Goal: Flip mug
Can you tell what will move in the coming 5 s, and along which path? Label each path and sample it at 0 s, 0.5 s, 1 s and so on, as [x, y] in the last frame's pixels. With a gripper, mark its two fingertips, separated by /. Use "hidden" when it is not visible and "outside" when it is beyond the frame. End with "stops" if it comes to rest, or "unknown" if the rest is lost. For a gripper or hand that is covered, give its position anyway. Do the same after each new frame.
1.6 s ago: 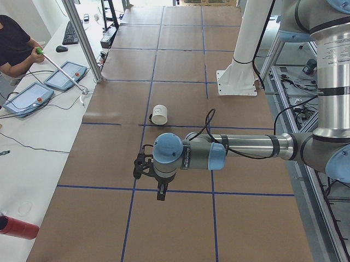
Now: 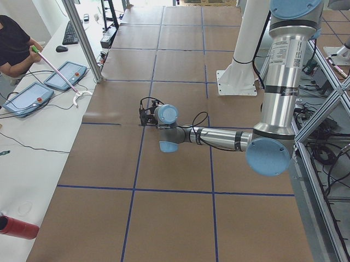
white mug with black handle: [159, 115] [159, 115] [159, 115] [159, 115] [159, 115] [159, 115] [159, 114] [159, 112] [159, 111] [158, 105] [156, 89]
robot's left gripper: [155, 120]/[153, 104] [156, 118]/[152, 104] [165, 120]/[162, 107] [166, 122]/[166, 109] [160, 121]/[160, 108] [156, 117]/[155, 105] [155, 115]/[155, 105] [155, 111]/[155, 108] [156, 109]/[156, 107] [156, 100]/[156, 99] [150, 85]/[149, 84]

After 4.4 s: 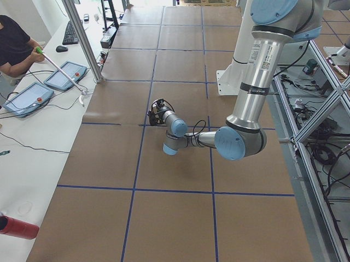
white mug with black handle: [159, 109] [156, 93] [156, 81] [156, 73] [159, 74] [162, 76] [165, 77] stops
robot's left gripper: [156, 102]/[156, 101] [151, 89]/[151, 87] [151, 79]/[151, 78] [155, 70]/[155, 69] [159, 70]/[159, 69] [163, 73]/[163, 73] [164, 74]/[164, 74] [165, 76]/[165, 72] [159, 72]/[159, 65] [150, 74]/[153, 66] [141, 94]/[147, 85]

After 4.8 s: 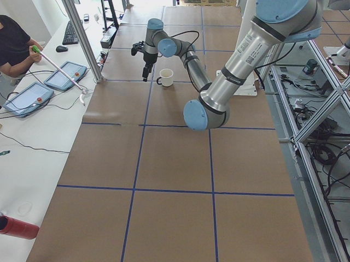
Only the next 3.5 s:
robot's left gripper: [144, 84]/[149, 76] [140, 117]/[147, 106] [144, 159]/[152, 144] [147, 184]/[156, 166] [154, 187]/[161, 169] [155, 191]/[163, 172] [155, 192]/[161, 172] [150, 192]/[155, 171]

